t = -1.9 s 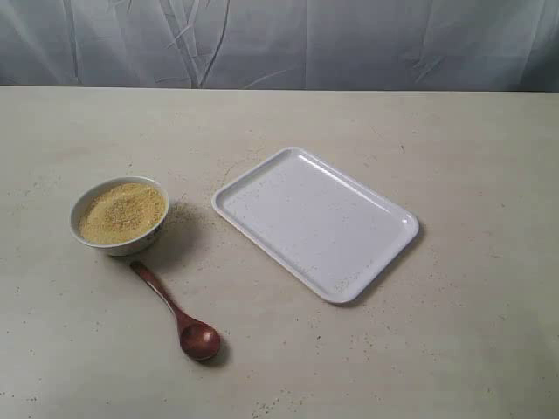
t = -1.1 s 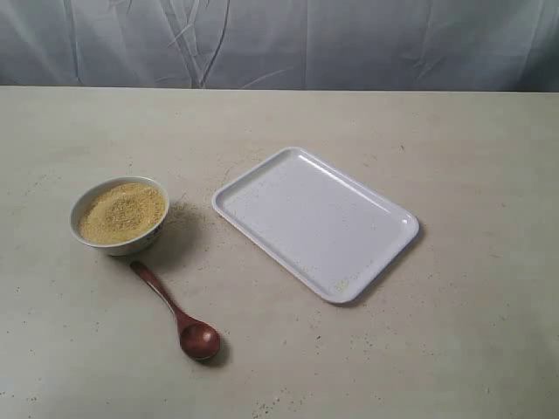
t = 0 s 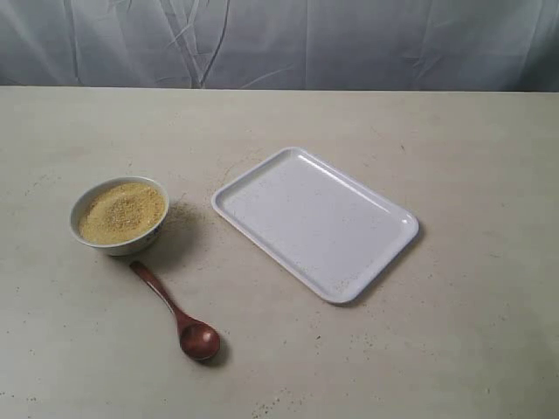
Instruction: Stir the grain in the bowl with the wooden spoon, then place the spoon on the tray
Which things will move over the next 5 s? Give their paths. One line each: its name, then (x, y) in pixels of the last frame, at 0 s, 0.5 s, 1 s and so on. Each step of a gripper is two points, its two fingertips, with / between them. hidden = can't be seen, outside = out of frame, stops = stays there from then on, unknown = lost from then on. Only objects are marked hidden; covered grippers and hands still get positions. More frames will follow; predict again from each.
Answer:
wooden spoon: (180, 315) (180, 315) (180, 315) (180, 315) (178, 311) (180, 294) (113, 215) (99, 207) stops
robot's left gripper: outside outside (26, 216)/(26, 217) (166, 289)/(165, 293) (176, 290)/(159, 318) (173, 291)/(169, 299) (98, 191)/(96, 200) (75, 195)/(74, 208) (54, 142)/(73, 176) outside/(12, 146) outside

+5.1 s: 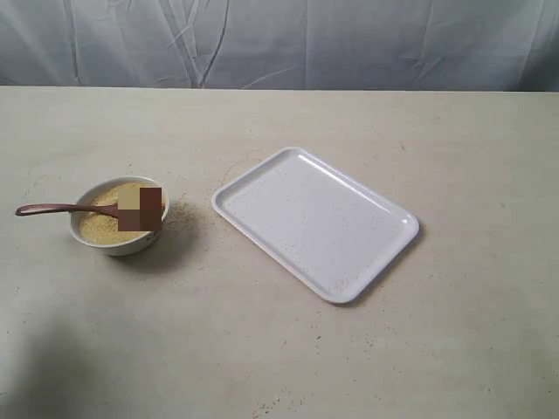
wooden spoon: (100, 209) (100, 209) (100, 209) (100, 204) (90, 182) (66, 146) (76, 164) (79, 166) (100, 182) (93, 155) (95, 155)
robot's left gripper: outside outside/(5, 212) (25, 244)/(30, 203) (42, 209)/(45, 179) (31, 160)/(30, 153) (52, 51)/(57, 53) (74, 101)/(79, 102) (60, 101)/(65, 101) (101, 135)/(105, 135) (91, 95)/(96, 96) (94, 97)/(99, 99)

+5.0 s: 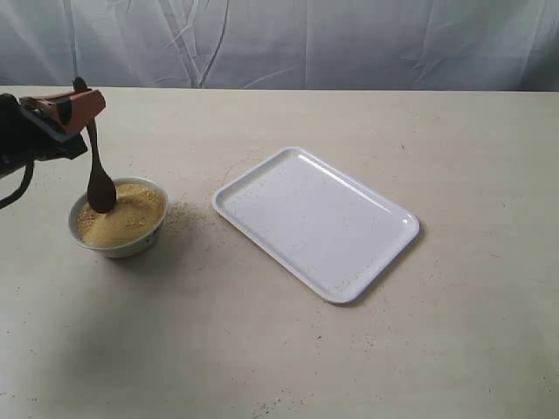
wooden spoon: (95, 155) (96, 152) (97, 144) (122, 168) (120, 160) (111, 144) (105, 137) (106, 156) (96, 132) (132, 134) (216, 159)
robot's left gripper: (94, 97)/(99, 99) (107, 120)/(111, 121) (91, 65)/(96, 66) (138, 121)/(142, 122) (111, 71)/(116, 71) (120, 122)/(125, 122) (91, 78)/(96, 77) (95, 79)/(100, 77) (89, 67)/(95, 66) (105, 41)/(108, 38) (254, 29)/(259, 25)

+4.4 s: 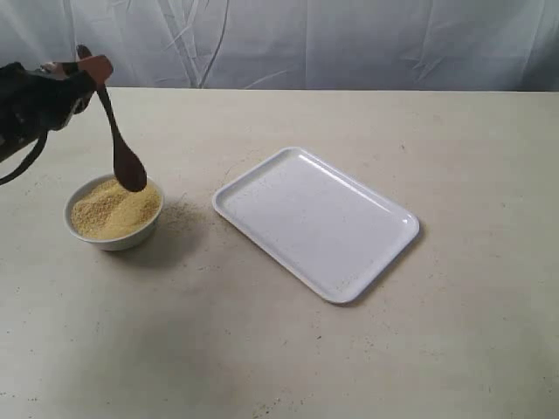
wooden spoon: (115, 129) (199, 154) (283, 180) (340, 200) (349, 212) stops
robot's left gripper: (101, 62)/(105, 60) (226, 27)/(230, 23) (301, 121)/(305, 115) (296, 169)/(321, 139) (267, 179)/(308, 170) (176, 165)/(179, 167) (24, 233)/(24, 233) outside outside outside outside

